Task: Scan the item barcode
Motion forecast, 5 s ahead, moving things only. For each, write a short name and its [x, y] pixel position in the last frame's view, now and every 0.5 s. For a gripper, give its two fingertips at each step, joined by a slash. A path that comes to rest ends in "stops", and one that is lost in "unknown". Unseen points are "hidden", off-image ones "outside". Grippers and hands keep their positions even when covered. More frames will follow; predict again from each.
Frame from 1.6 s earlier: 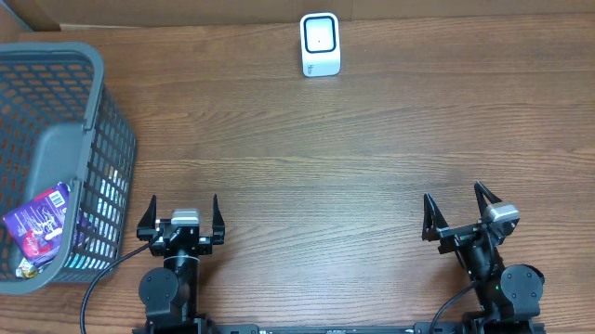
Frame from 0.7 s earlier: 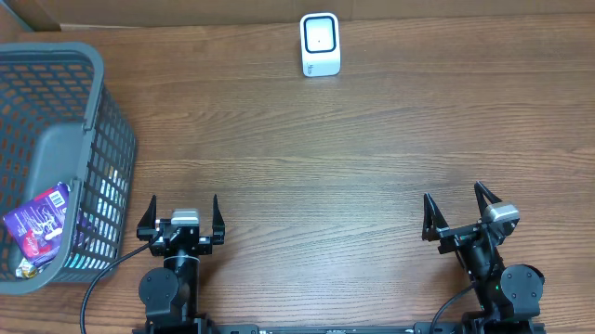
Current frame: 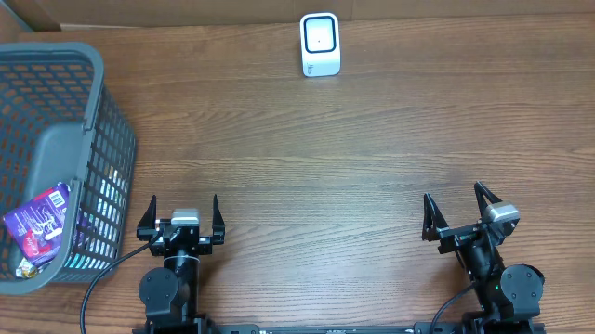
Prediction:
purple packet: [42, 223] [42, 223] [42, 223] [42, 223] [42, 223] [42, 223] hidden [42, 223] [42, 222] [44, 221] [42, 205]
left gripper: [153, 195]/[216, 195] [153, 195]/[216, 195] [153, 195]/[216, 195] [135, 180]/[210, 179] [100, 152]/[200, 150] [109, 104]/[204, 103] [43, 150]/[106, 130] [9, 201]/[39, 183] [29, 226]/[58, 200] [32, 231]/[54, 208] [23, 217]/[37, 200]
right gripper: [427, 193]/[478, 182] [427, 193]/[478, 182] [429, 192]/[481, 181] [435, 183]/[490, 173] [445, 167]/[503, 160] [440, 138]/[511, 136] [426, 143]/[496, 139] [420, 148]/[488, 144] [418, 152]/[485, 148] [417, 159]/[483, 154] [416, 160]/[482, 155]

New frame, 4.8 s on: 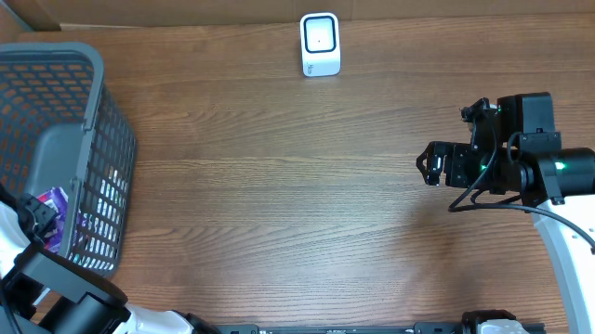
purple packet: [45, 221] [35, 174] [145, 103] [265, 119] [349, 166] [361, 170] stops
left gripper: [30, 230]/[46, 212] [9, 190]/[19, 178] [122, 119]/[130, 108] [244, 127]/[254, 114] [313, 156]/[340, 145] [242, 158]/[284, 148] [91, 193]/[120, 170] [8, 217]/[34, 186] [48, 210]/[65, 186] [73, 205]/[84, 185] [77, 202]/[87, 182]
right gripper: [416, 161]/[482, 156] [416, 158]/[482, 153] [415, 154]/[482, 150] [414, 150]/[482, 147] [414, 148]/[482, 145] [414, 149]/[482, 145] [414, 150]/[482, 147] [414, 151]/[482, 147] [414, 148]/[482, 146] [414, 144]/[482, 144] [414, 140]/[482, 142]

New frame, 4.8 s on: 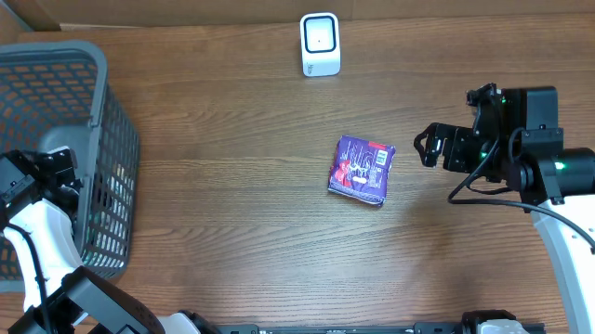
white tube with gold cap: hidden hidden hidden [53, 163] [43, 159] [37, 161] hidden hidden hidden hidden hidden
left gripper: [74, 204]/[86, 184] [80, 199]/[89, 180] [85, 193]/[93, 177] [39, 162]/[59, 152] [27, 156]/[46, 143] [20, 157]/[38, 143] [19, 159]/[36, 143] [28, 162]/[46, 146] [56, 170]/[73, 153] [79, 176]/[93, 156] [83, 166]/[97, 150]

